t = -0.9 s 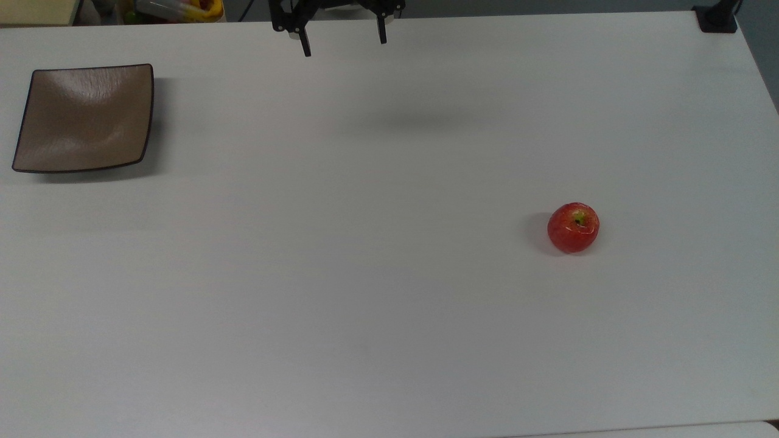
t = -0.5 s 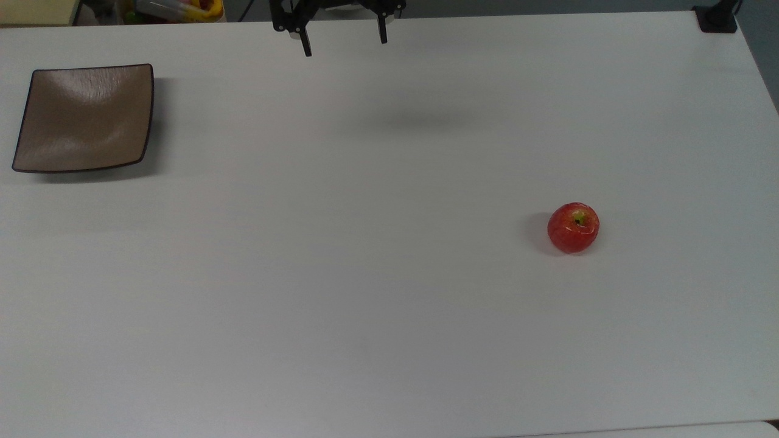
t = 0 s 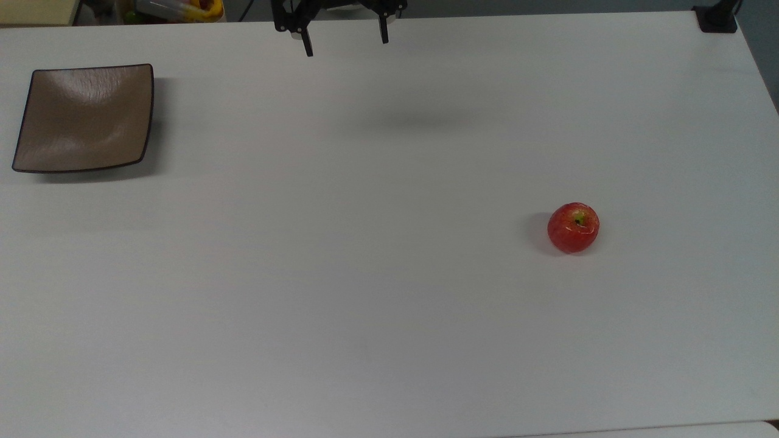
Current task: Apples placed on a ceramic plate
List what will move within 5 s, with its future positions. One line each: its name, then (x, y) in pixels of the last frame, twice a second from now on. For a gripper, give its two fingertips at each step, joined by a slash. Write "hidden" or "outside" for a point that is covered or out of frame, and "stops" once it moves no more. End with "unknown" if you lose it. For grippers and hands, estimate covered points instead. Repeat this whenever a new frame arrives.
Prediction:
red apple: (573, 227) (573, 227) (573, 227) (573, 227) (573, 227) (573, 227) (573, 227) (573, 227) (574, 227) (578, 227) (582, 207)
gripper: (314, 52)/(382, 40) (317, 42)/(384, 30) (355, 35)/(423, 21) (416, 30)/(486, 15) (523, 90)/(593, 72) (560, 167)/(621, 150) (560, 213)/(612, 197) (556, 227)/(603, 210) (547, 238)/(591, 223) (555, 239)/(593, 225) (568, 232)/(605, 220)

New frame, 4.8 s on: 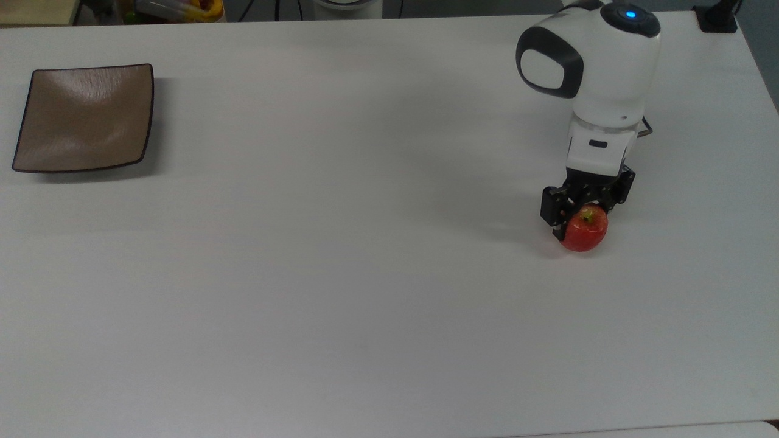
red apple: (583, 226) (581, 165) (515, 53) (425, 23) (261, 15) (144, 47) (82, 81) (79, 104) (85, 119) stops
gripper: (561, 238)/(596, 226) (561, 189)/(606, 180) (482, 61)/(538, 58) (399, 25)/(452, 18) (240, 24)/(296, 18) (117, 50)/(170, 45) (61, 89)/(108, 84) (60, 115)/(104, 110) (68, 128)/(111, 124) (61, 125)/(116, 121) (58, 107)/(117, 104)

